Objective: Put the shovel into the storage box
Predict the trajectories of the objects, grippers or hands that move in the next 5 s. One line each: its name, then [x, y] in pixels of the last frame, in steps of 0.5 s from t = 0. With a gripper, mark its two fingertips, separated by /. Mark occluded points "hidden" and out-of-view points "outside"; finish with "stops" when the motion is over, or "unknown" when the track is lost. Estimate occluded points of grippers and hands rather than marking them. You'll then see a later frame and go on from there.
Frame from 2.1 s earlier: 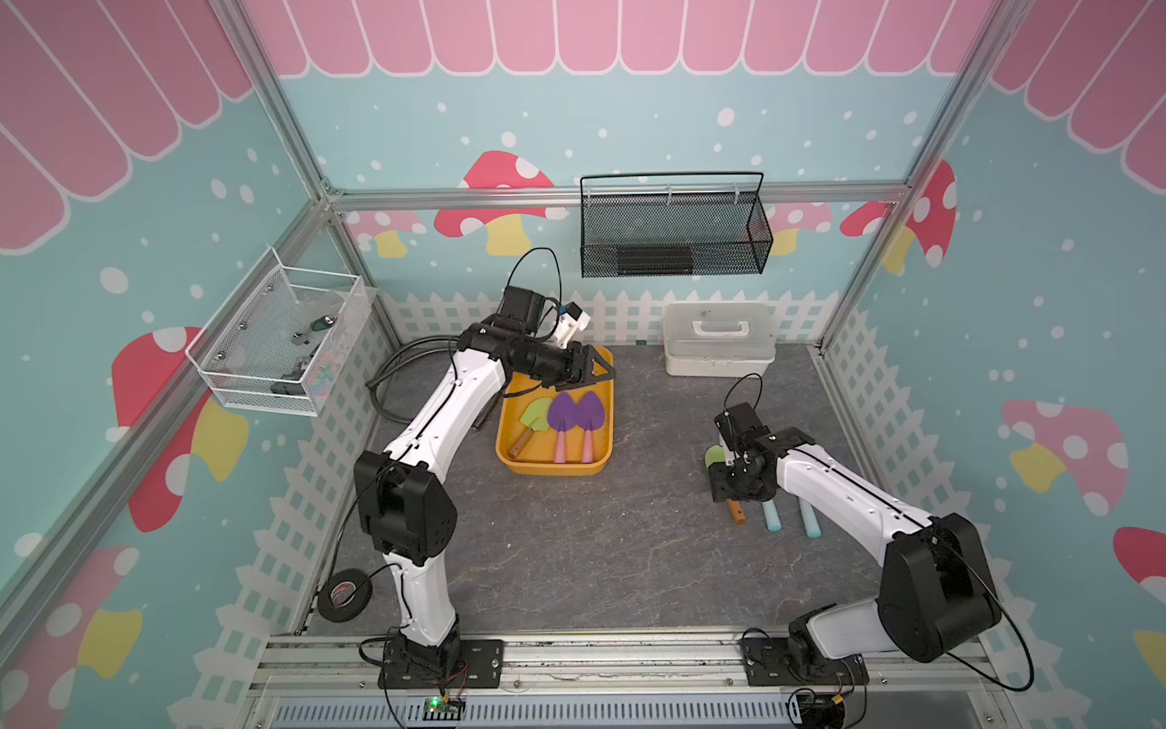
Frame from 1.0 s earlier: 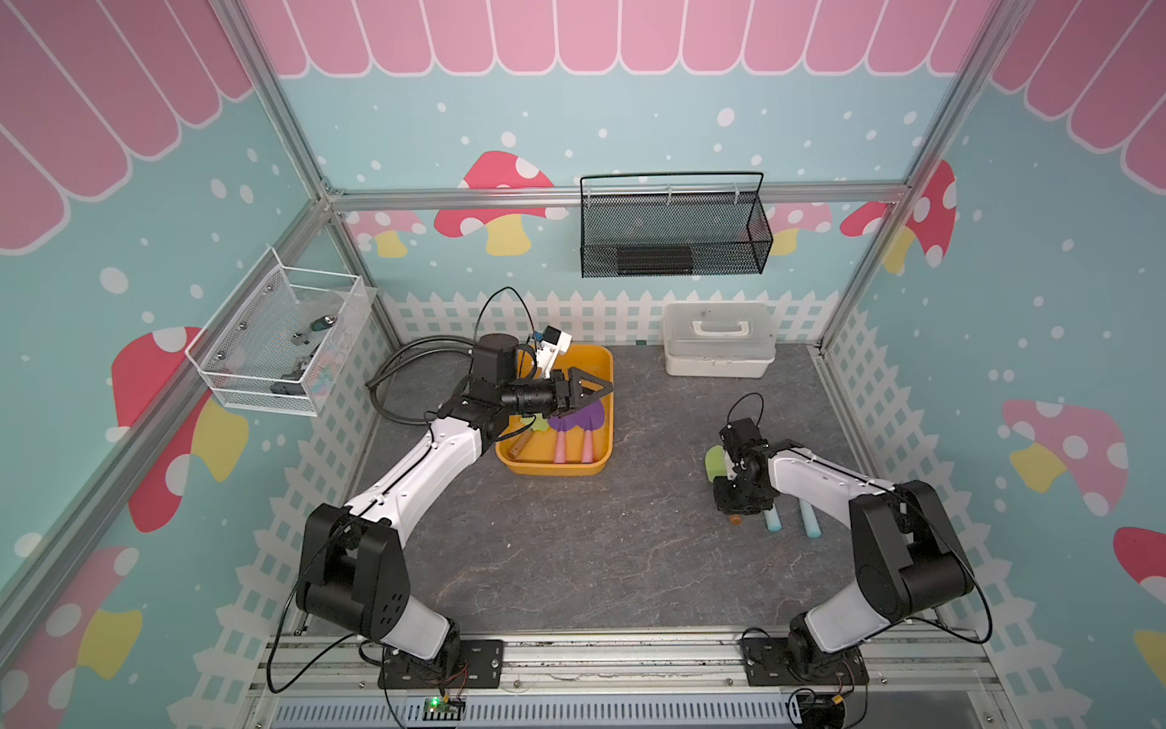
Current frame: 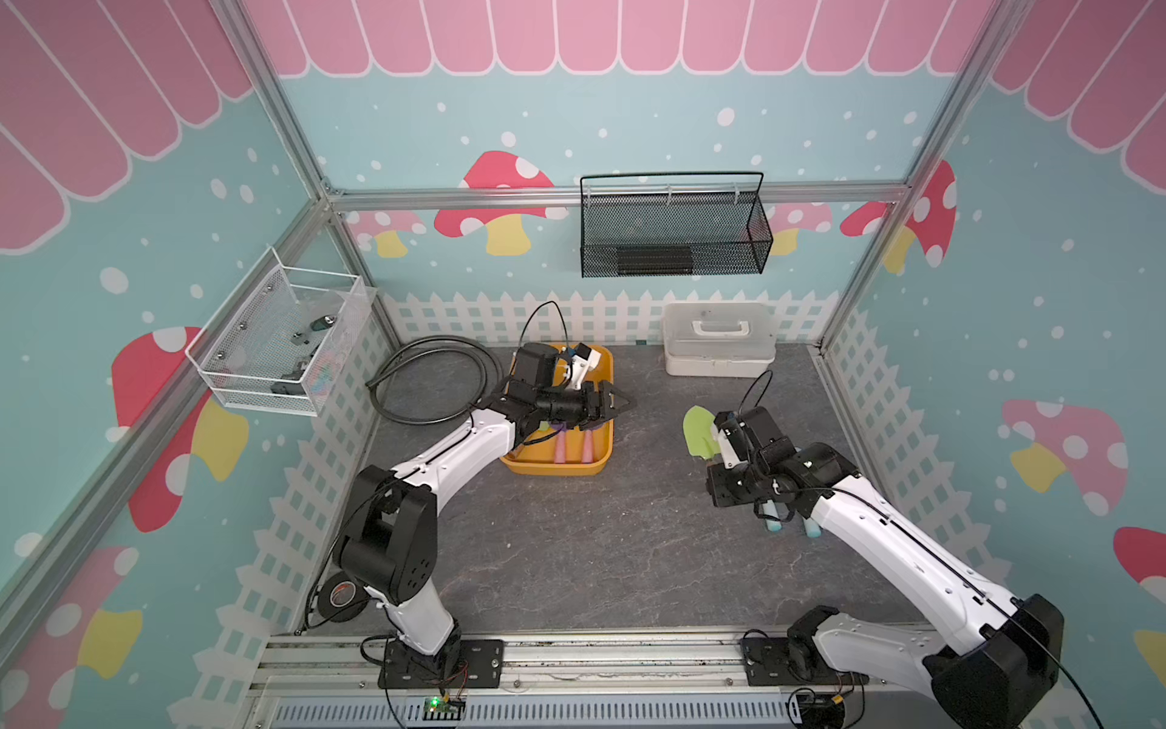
green shovel with wooden handle: [705, 448] [683, 444] [674, 439] [672, 438] [651, 428] [601, 403] [576, 399] [582, 411] [588, 415] stops
robot's left gripper: [618, 413]/[636, 404] [648, 427]/[665, 421] [658, 420]/[665, 418] [662, 417]/[663, 417] [659, 420]/[659, 420] [565, 375]/[566, 374] [566, 395]/[567, 395] [578, 394]/[579, 394] [583, 400]/[584, 399] [589, 408]/[590, 407] [584, 411]/[593, 408]
robot's right gripper: [710, 486]/[719, 485] [685, 481]/[694, 479] [677, 473]/[686, 471] [677, 473]/[686, 471] [668, 468]/[692, 463] [705, 470]/[735, 464] [711, 487]/[741, 480] stops

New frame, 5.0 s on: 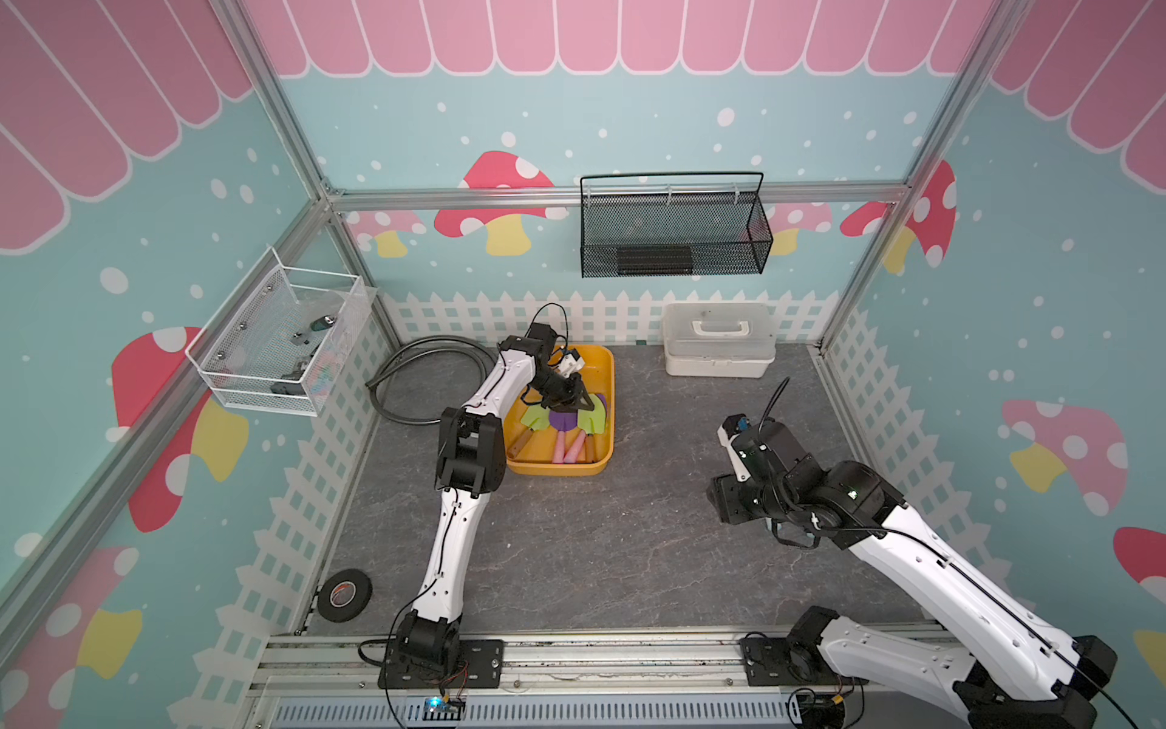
light blue shovel: [763, 485] [763, 485] [763, 485] [763, 485] [762, 485] [759, 484] [746, 470] [711, 446] [670, 456] [661, 456] [658, 453]
robot's left gripper: [584, 410]/[592, 408] [568, 394]/[576, 391] [573, 376]/[588, 372] [582, 402]/[601, 394] [584, 415]/[602, 409] [582, 416]/[600, 410] [583, 418]/[602, 412] [610, 413]/[629, 408] [635, 437]/[656, 433] [640, 438]/[649, 436] [646, 437]/[647, 437]
robot's right gripper: [709, 493]/[737, 486] [713, 486]/[744, 480] [731, 490]/[764, 491] [741, 487]/[771, 491] [744, 499]/[772, 505] [752, 508]/[761, 510] [748, 505]/[758, 507] [711, 475]/[721, 474] [674, 489]/[684, 486] [665, 487]/[675, 484] [662, 486]/[671, 484]

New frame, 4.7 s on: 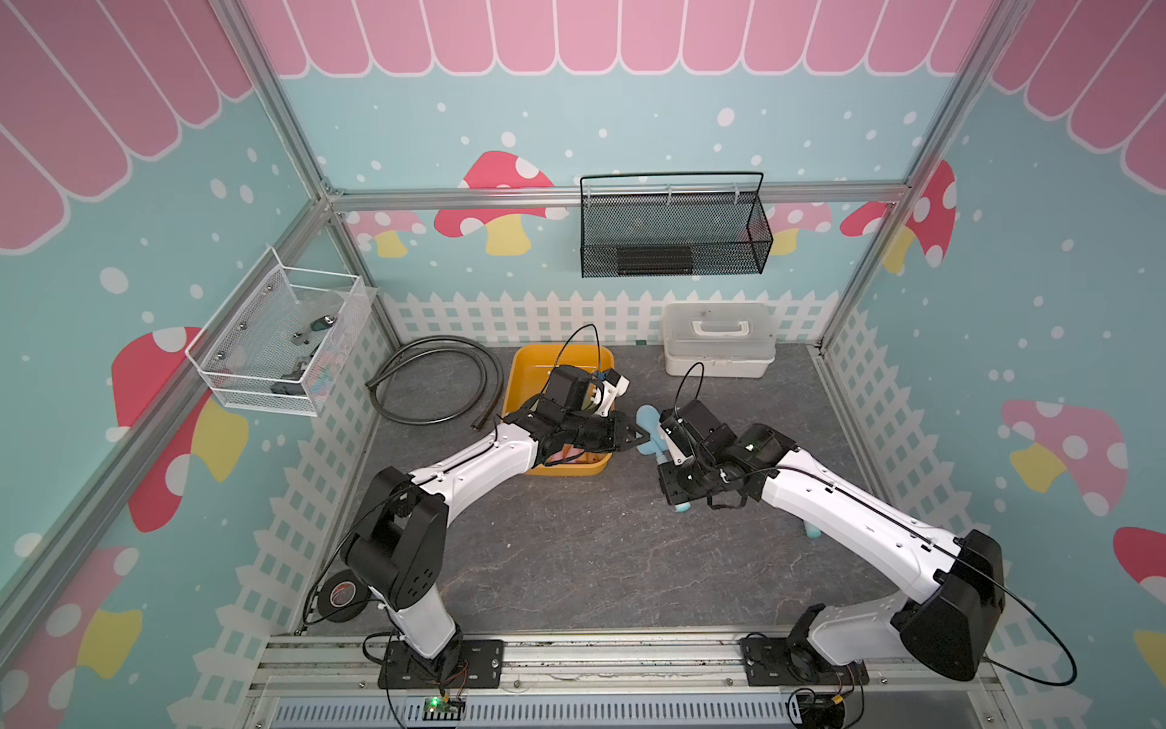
light blue shovel: [659, 454] [658, 452] [649, 456] [570, 386] [559, 405] [559, 417] stops
robot's left gripper: [643, 439]/[649, 438] [646, 437]/[647, 436] [636, 439]/[637, 439] [556, 375]/[557, 375] [548, 392]/[549, 392] [550, 406]/[551, 406] [559, 416]/[560, 416] [555, 417]/[563, 417] [541, 401]/[552, 401] [584, 375]/[607, 373] [597, 413]/[616, 407]
robot's right gripper: [664, 487]/[673, 484] [661, 486]/[671, 483] [649, 468]/[676, 460] [687, 473]/[720, 464] [699, 491]/[732, 481] [702, 490]/[735, 481] [704, 493]/[738, 484] [705, 494]/[739, 486] [714, 484]/[755, 476] [767, 465]/[809, 473] [775, 502]/[813, 516]

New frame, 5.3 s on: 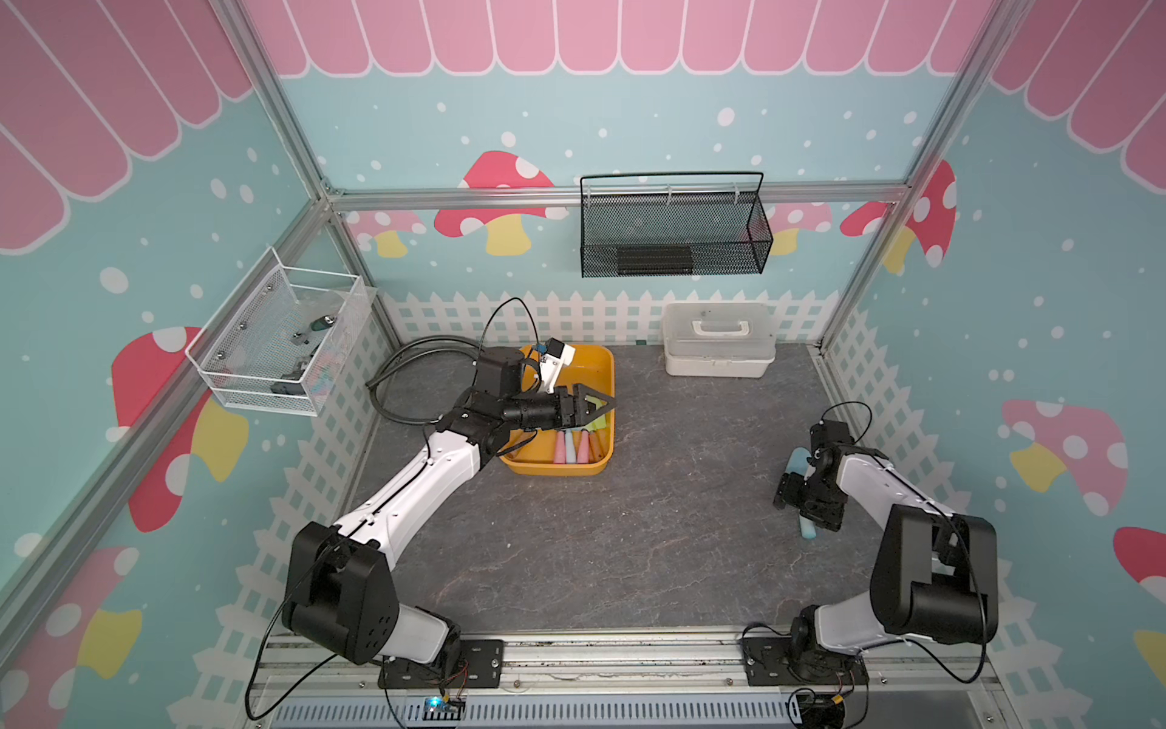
light blue shovel: [802, 490] [798, 487] [798, 479] [749, 439] [681, 445] [654, 448] [652, 447] [651, 445] [622, 426] [587, 402] [557, 394]
robot's left gripper: [596, 408]/[614, 404] [594, 410]/[611, 406] [592, 409]/[610, 405] [610, 405]/[629, 401] [636, 429]/[657, 428] [633, 433]/[652, 433] [635, 431]/[645, 431] [641, 426]/[642, 426] [640, 425]/[640, 425] [557, 377]/[558, 377] [546, 386]/[547, 386]
robot's right gripper: [779, 506]/[814, 522] [786, 514]/[797, 520] [786, 507]/[796, 512] [739, 471]/[749, 472] [685, 484]/[694, 483] [657, 487]/[667, 485] [656, 485]/[666, 483] [654, 484]/[663, 482] [642, 472]/[669, 465] [678, 471]/[714, 463] [692, 492]/[728, 483]

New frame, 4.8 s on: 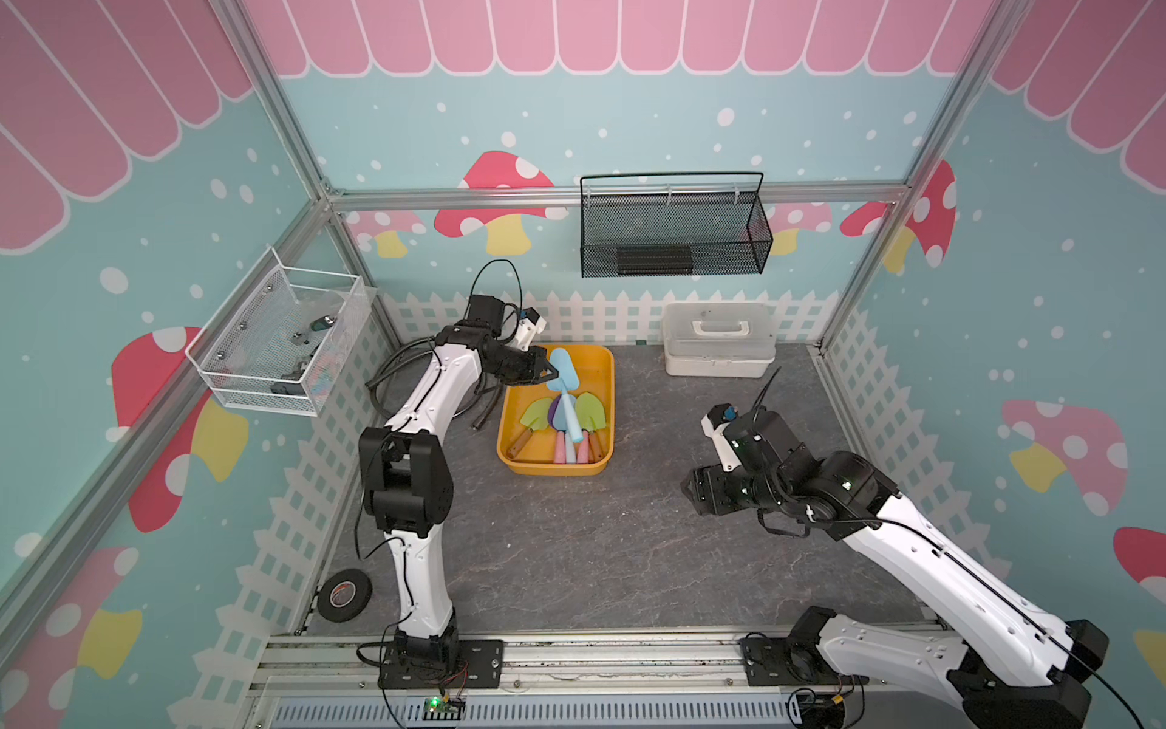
light blue shovel: [567, 388] [542, 403] [537, 413] [537, 421] stops
robot's left gripper: [555, 375]/[556, 375] [534, 389]/[535, 389] [529, 405]/[530, 405] [532, 411]/[533, 411] [527, 411]/[534, 411] [518, 393]/[538, 394] [503, 377]/[545, 381] [460, 432]/[506, 427] [436, 450]/[481, 439] [440, 442]/[484, 433] [441, 436]/[485, 428]
robot's right gripper: [684, 486]/[720, 477] [695, 494]/[731, 485] [698, 496]/[733, 488] [697, 497]/[733, 489] [698, 497]/[734, 489] [695, 496]/[733, 487] [695, 465]/[746, 453] [731, 477]/[783, 463] [761, 454]/[809, 457] [751, 446]/[795, 445] [747, 442]/[792, 440]

